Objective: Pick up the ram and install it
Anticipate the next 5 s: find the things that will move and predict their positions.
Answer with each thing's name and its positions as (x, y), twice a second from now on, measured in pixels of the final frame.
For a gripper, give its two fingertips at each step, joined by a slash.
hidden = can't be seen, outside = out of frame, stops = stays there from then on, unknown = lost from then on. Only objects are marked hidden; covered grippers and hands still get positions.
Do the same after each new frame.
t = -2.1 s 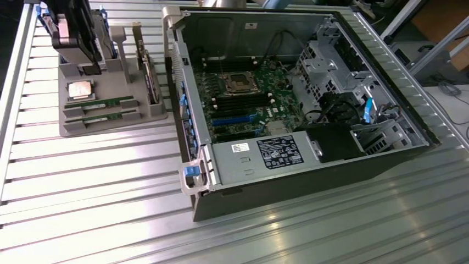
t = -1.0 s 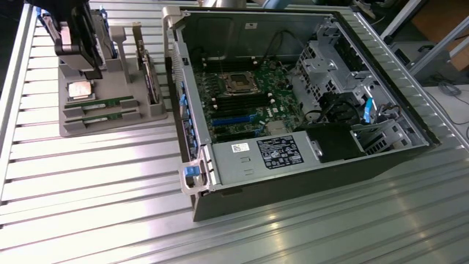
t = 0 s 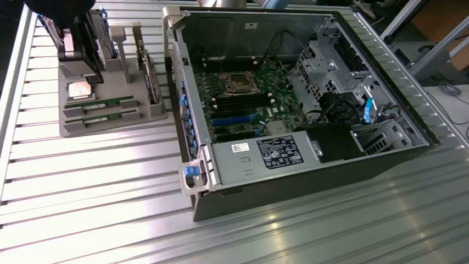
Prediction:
black robot gripper: (95, 83)/(93, 73) (96, 85)/(94, 75) (97, 87)/(95, 77) (97, 89)/(95, 79) (98, 91)/(96, 81) (99, 93)/(97, 83) (100, 95)/(98, 85) (101, 97)/(98, 87) (101, 99)/(99, 88) (102, 100)/(100, 90) (103, 103)/(100, 92)

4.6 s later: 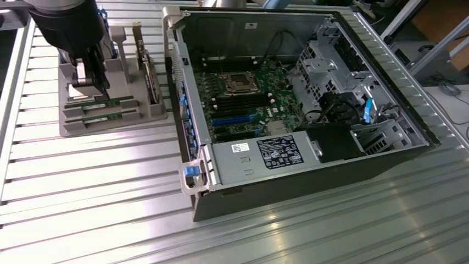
black robot gripper: (102, 100)/(100, 90) (103, 103)/(101, 93) (104, 105)/(101, 95) (104, 107)/(102, 97) (105, 109)/(102, 99) (105, 110)/(103, 101) (106, 111)/(103, 102) (106, 113)/(104, 103) (106, 114)/(104, 105) stops

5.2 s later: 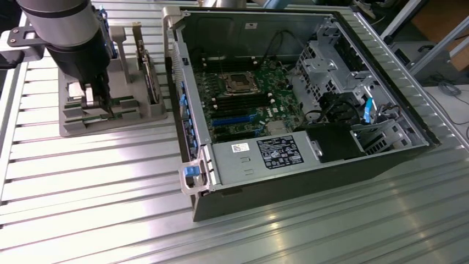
black robot gripper: (107, 118)/(105, 109) (106, 119)/(104, 110) (104, 120)/(102, 111) (102, 121)/(100, 111) (101, 123)/(100, 114) stops

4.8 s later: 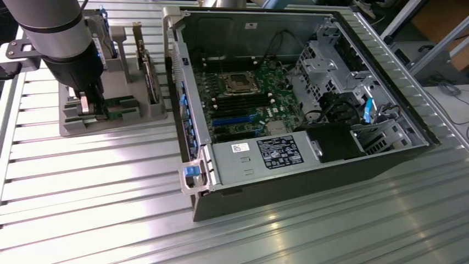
green RAM stick: (101, 119) (101, 117) (100, 115) (100, 113) (99, 111) (98, 110) (97, 109) (97, 107) (96, 105) (95, 103) (94, 102)
black robot gripper: (101, 120)/(100, 117) (100, 118)/(100, 116) (100, 116)/(99, 114) (99, 115)/(98, 112) (98, 113)/(97, 111) (97, 111)/(97, 109) (97, 110)/(96, 108) (96, 109)/(95, 106) (95, 107)/(95, 104) stops

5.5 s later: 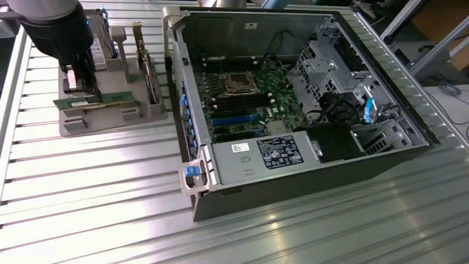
green RAM stick: (93, 100) (93, 100) (93, 99) (92, 98) (90, 96) (89, 93) (89, 92) (88, 90) (87, 88) stops
black robot gripper: (94, 102)/(93, 100) (93, 101)/(93, 99) (93, 101)/(92, 98) (92, 100)/(92, 98) (91, 97)/(90, 95) (90, 95)/(89, 92) (90, 94)/(89, 91) (89, 92)/(88, 90) (88, 90)/(87, 87) stops

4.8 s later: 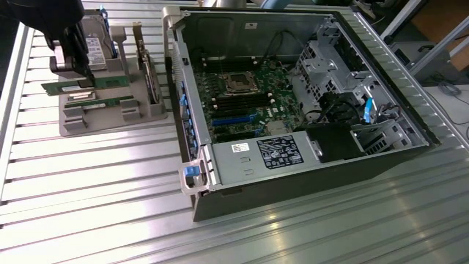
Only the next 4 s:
green RAM stick: (86, 86) (85, 84) (84, 82) (84, 81) (82, 79) (81, 77) (80, 75) (79, 73) (78, 71)
black robot gripper: (86, 87)/(86, 85) (85, 85)/(85, 83) (85, 84)/(84, 81) (84, 82)/(84, 80) (83, 80)/(83, 78) (82, 78)/(82, 76) (82, 76)/(81, 74) (81, 74)/(80, 72) (80, 72)/(79, 70)

